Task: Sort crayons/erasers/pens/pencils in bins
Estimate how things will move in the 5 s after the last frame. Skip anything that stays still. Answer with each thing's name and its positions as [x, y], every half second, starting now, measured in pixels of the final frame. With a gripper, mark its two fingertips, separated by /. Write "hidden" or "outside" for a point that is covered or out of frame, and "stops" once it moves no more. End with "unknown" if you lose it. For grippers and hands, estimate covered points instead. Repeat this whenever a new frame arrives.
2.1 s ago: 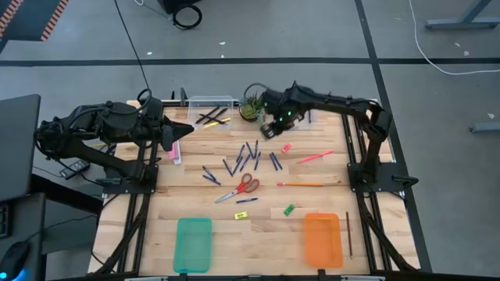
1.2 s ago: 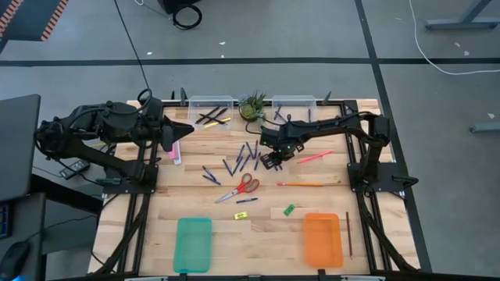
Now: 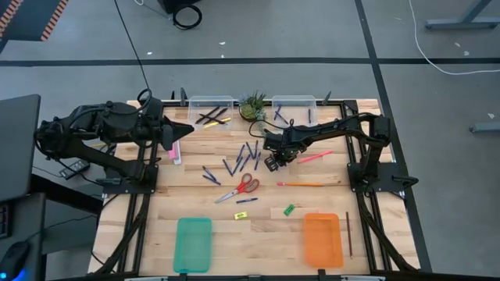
blue crayon: [280, 160] hidden [265, 143] [269, 138] hidden hidden hidden hidden hidden hidden hidden
blue crayon: [273, 162] [270, 164] [262, 166] stops
robot's right gripper: [280, 161]/[283, 160] [275, 156]/[275, 156] [271, 133]/[272, 133] [258, 137]/[260, 134] [262, 147]/[260, 141] [265, 145]/[262, 139] [265, 146]/[262, 141] [266, 149]/[264, 144] [268, 148]/[265, 143] stops

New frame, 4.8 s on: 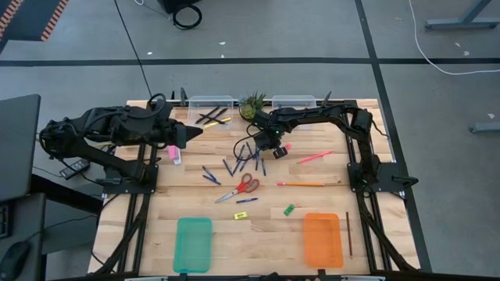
blue crayon: hidden hidden hidden [281, 114] [293, 119] [289, 120] [287, 121] hidden [287, 121] stops
robot's right gripper: [268, 145]/[268, 143] [266, 141]/[266, 140] [263, 124]/[263, 123] [280, 103]/[281, 102] [286, 112]/[288, 109] [275, 112]/[280, 109] [260, 147]/[264, 144] [264, 164]/[270, 162] stops

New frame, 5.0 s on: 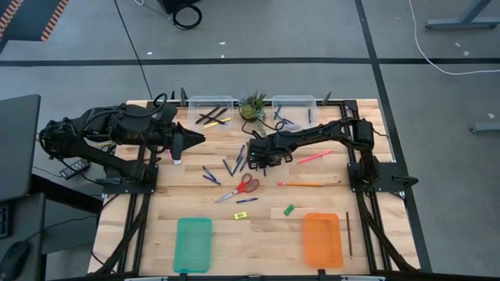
blue crayon: [264, 167] [269, 169] [274, 171] [282, 152] [291, 129] [298, 110] [303, 116] hidden hidden [308, 116] [308, 116]
robot's right gripper: [264, 167]/[269, 166] [268, 169]/[271, 168] [272, 170]/[274, 169] [277, 141]/[279, 141] [291, 112]/[293, 112] [296, 107]/[299, 107] [290, 112]/[294, 112] [272, 138]/[276, 138] [281, 151]/[288, 151] [276, 149]/[284, 151] [281, 146]/[289, 150]

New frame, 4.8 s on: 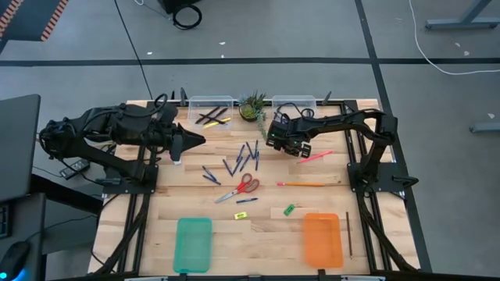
pink eraser: [286, 148] [286, 148] [286, 148] [287, 148] [292, 150] [294, 159] [294, 160] [293, 162] [293, 163] hidden hidden
robot's left gripper: [204, 138]/[205, 140] [204, 140]/[205, 142] [204, 141]/[205, 143] [204, 141]/[205, 143] [204, 142]/[205, 144] [204, 143]/[205, 145] [204, 143]/[205, 145] [204, 144]/[205, 147] [204, 149]/[204, 151] stops
robot's right gripper: [279, 150]/[287, 153] [283, 148]/[290, 152] [283, 146]/[290, 151] [285, 146]/[292, 150] [290, 151]/[296, 153] [290, 163]/[296, 164] [290, 160]/[296, 162] [291, 163]/[292, 164] [291, 170]/[292, 170] [285, 167]/[289, 165] [289, 167]/[290, 159]

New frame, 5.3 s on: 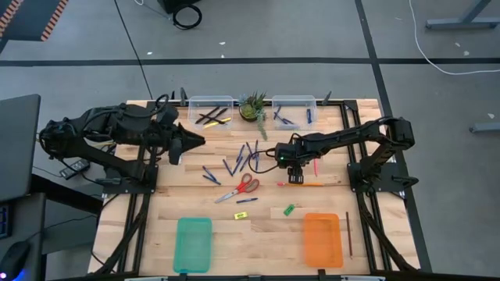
pink eraser: hidden hidden hidden hidden hidden [316, 223] [319, 226] [319, 232] [318, 238] stops
robot's left gripper: [204, 138]/[205, 141] [204, 132]/[206, 134] [204, 132]/[206, 134] [204, 132]/[206, 134] [204, 132]/[206, 134] [205, 142]/[206, 145] [204, 152]/[204, 156] [204, 152]/[204, 155] [204, 148]/[205, 152] stops
robot's right gripper: [290, 170]/[291, 159] [291, 170]/[292, 159] [291, 165]/[291, 161] [291, 161]/[291, 159] [294, 178]/[296, 176] [310, 221]/[312, 220] [318, 227]/[323, 226] [305, 221]/[314, 219] [283, 200]/[286, 192] [290, 211]/[285, 203] [292, 214]/[287, 206]

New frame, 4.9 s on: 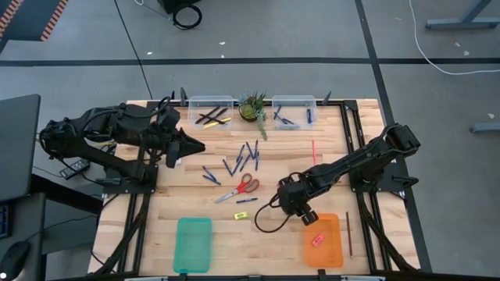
robot's right gripper: [292, 214]/[287, 206] [286, 217]/[282, 208] [290, 214]/[285, 206] [287, 211]/[283, 204] [285, 208]/[283, 205] [294, 210]/[295, 206] [311, 230]/[313, 226] [312, 233]/[318, 227] [273, 213]/[277, 206] [242, 206]/[242, 196] [238, 219]/[237, 209]

